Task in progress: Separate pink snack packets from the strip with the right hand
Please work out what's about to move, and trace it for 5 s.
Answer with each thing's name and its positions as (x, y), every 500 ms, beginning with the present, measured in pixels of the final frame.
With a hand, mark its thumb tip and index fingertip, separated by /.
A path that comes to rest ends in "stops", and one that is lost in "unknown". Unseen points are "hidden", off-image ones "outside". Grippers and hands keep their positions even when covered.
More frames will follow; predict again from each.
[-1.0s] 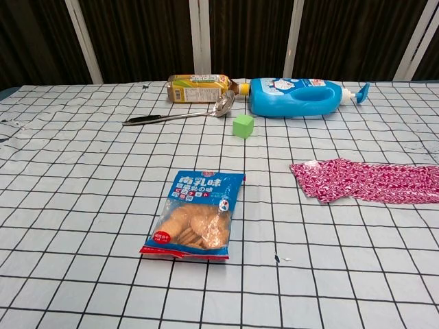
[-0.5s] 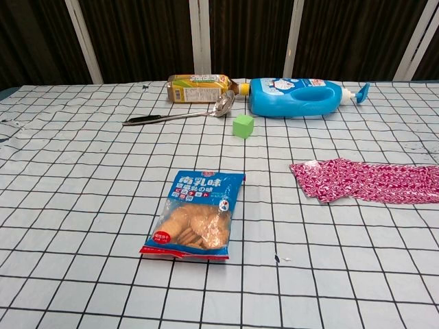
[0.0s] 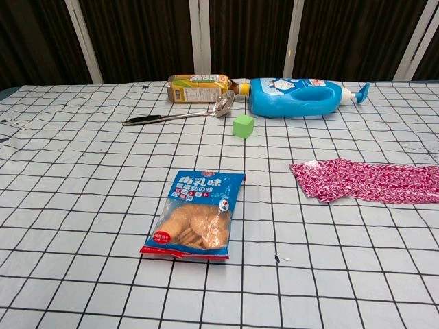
pink patterned packet: (312, 179) (312, 179) (312, 179) (312, 179) (312, 178) (313, 178) (302, 181) (283, 187) (266, 193) stops
right robot hand: outside (438, 134)/(434, 115) (402, 175)/(342, 157) (350, 191)/(303, 175) (346, 193)/(303, 180) (347, 196)/(304, 181) (334, 202)/(291, 185) (312, 209)/(270, 190) (299, 204)/(259, 187) (328, 182)/(288, 165) (357, 189)/(315, 175)

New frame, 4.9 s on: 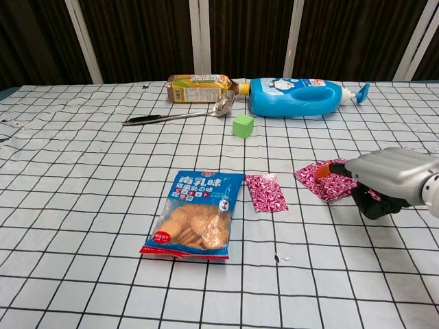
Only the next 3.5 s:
pink patterned packet: (324, 182) (324, 182) (332, 192) (339, 209) (342, 215) (342, 215) (343, 233) (344, 240)
right robot hand: (357, 188)/(316, 173) (357, 193)/(314, 179) (374, 206)/(327, 188) (406, 230)/(347, 209) (413, 224)/(351, 203) (394, 226)/(339, 205) (399, 245)/(340, 222) (389, 198)/(330, 178)

